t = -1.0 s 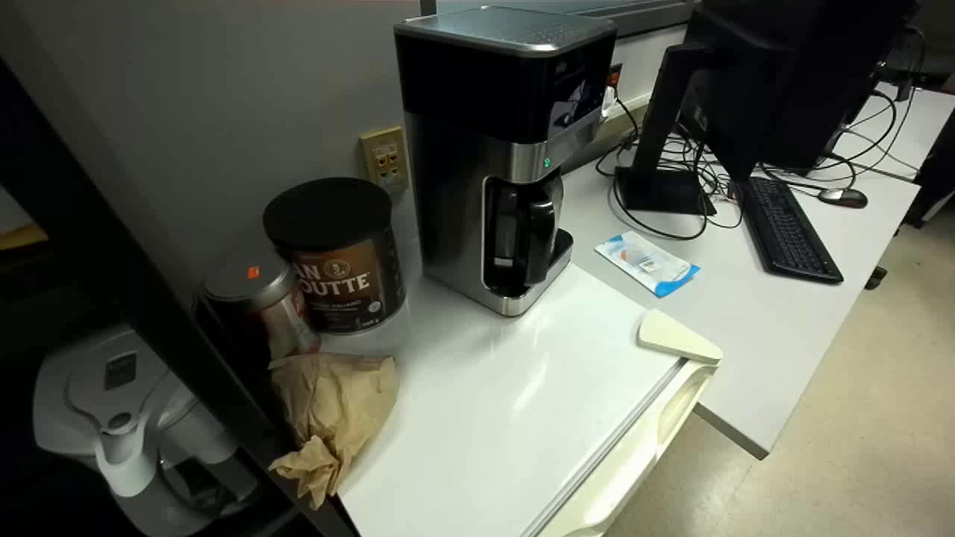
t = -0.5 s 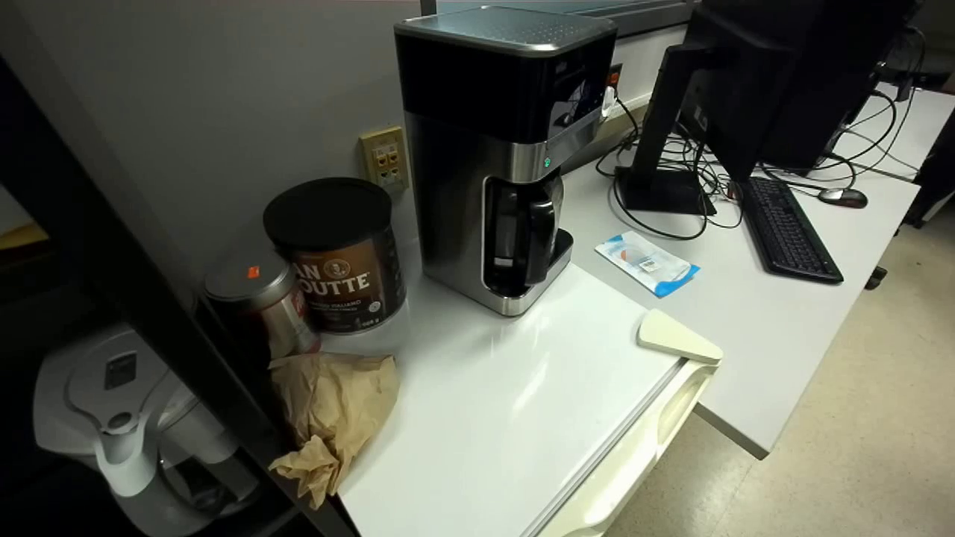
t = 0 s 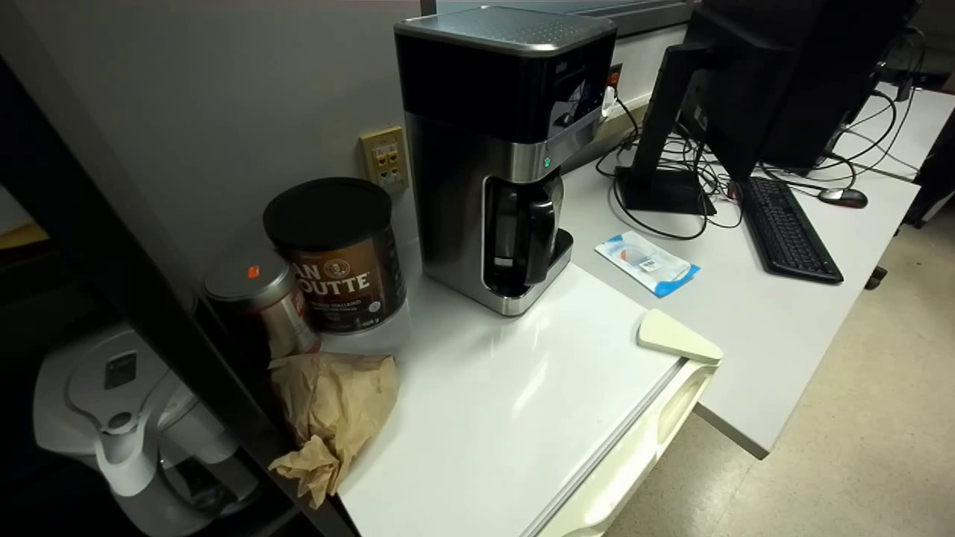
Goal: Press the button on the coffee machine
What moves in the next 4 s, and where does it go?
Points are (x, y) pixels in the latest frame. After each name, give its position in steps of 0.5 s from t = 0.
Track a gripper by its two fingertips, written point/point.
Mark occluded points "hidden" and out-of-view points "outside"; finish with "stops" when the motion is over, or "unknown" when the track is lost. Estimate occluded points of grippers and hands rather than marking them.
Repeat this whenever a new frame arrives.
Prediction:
gripper: outside outside (842, 69)/(844, 96) (737, 90)/(737, 90) (673, 99)/(673, 100) (625, 108)/(625, 108) (601, 113)/(601, 114) (599, 118)/(599, 119) (597, 123)/(597, 123)

